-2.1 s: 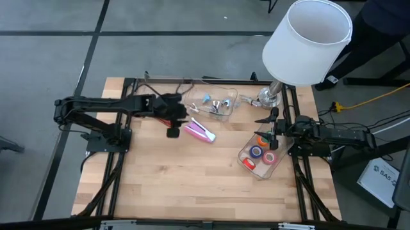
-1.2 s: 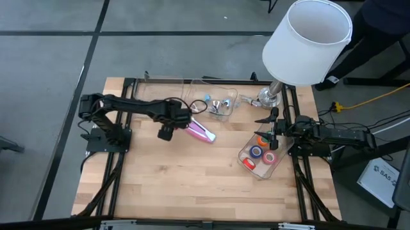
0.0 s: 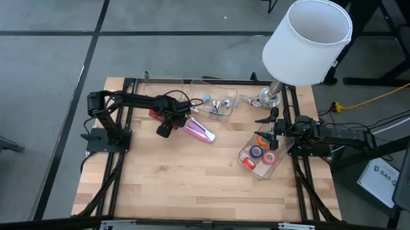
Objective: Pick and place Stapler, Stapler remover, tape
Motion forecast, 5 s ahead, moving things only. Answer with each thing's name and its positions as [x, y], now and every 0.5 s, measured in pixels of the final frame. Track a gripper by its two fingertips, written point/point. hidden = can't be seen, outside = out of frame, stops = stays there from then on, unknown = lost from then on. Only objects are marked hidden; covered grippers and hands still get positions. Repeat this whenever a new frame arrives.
red stapler: [163, 119] [166, 124] [172, 123] [173, 116] [166, 100] [161, 86] [160, 85] [161, 88] [161, 90] [162, 91] hidden
robot's left gripper: [173, 121]/[170, 127] [176, 123]/[172, 130] [181, 124]/[178, 131] [182, 113]/[181, 121] [175, 96]/[176, 105] [166, 77]/[168, 85] [165, 81]/[167, 88] [167, 85]/[168, 91] [166, 84]/[168, 92] [167, 81]/[169, 89] [173, 78]/[175, 86]

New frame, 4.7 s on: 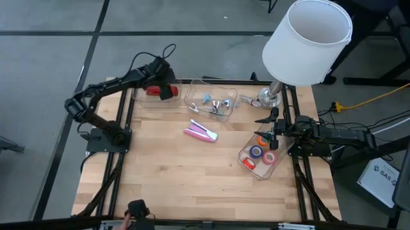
pink and white stapler: [201, 132] [201, 132] [201, 132] [201, 132] [201, 132] [202, 134] [205, 138] [206, 140] stops
robot's left gripper: [167, 77]/[169, 85] [183, 85]/[184, 94] [197, 115]/[195, 124] [200, 131]/[198, 139] [202, 132]/[200, 140] [201, 133]/[200, 137] [201, 139]/[200, 142] [199, 138]/[199, 138] [203, 134]/[202, 138] [206, 126]/[204, 136] [205, 124]/[204, 134]

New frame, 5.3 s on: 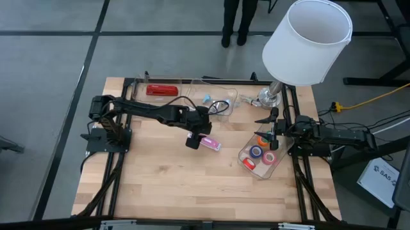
pink and white stapler: [205, 141] [205, 141] [205, 141] [206, 139] [207, 136] [207, 133] [204, 121] [200, 105] [192, 94] [182, 86] [171, 77]
robot's left gripper: [208, 126]/[205, 136] [210, 131]/[206, 141] [208, 135]/[204, 144] [205, 139]/[202, 145] [205, 139]/[203, 143] [207, 132]/[205, 137] [207, 122]/[206, 127] [202, 107]/[201, 112] [192, 89]/[193, 95] [180, 81]/[181, 86] [169, 75]/[171, 80]

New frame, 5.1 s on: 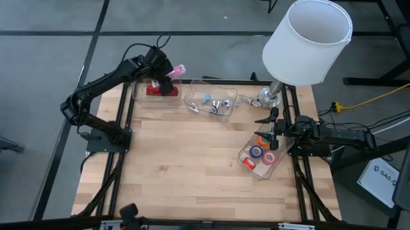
pink and white stapler: [169, 75] [164, 81] [160, 88] [158, 97] [159, 98] [160, 96] [158, 95] hidden [158, 95] stops
robot's left gripper: [168, 75]/[170, 80] [164, 80]/[166, 84] [159, 86]/[161, 91] [157, 96]/[158, 101] [158, 94]/[159, 100] [158, 89]/[160, 96] [159, 88]/[163, 96] [186, 95]/[188, 104] [198, 121]/[197, 130] [191, 140]/[190, 148] [175, 143]/[174, 151]

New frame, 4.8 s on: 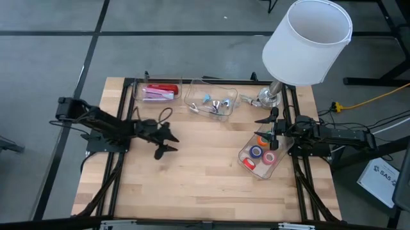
robot's left gripper: [180, 142]/[178, 150] [176, 141]/[174, 149] [172, 140]/[170, 148] [166, 134]/[163, 143] [163, 129]/[160, 138] stops

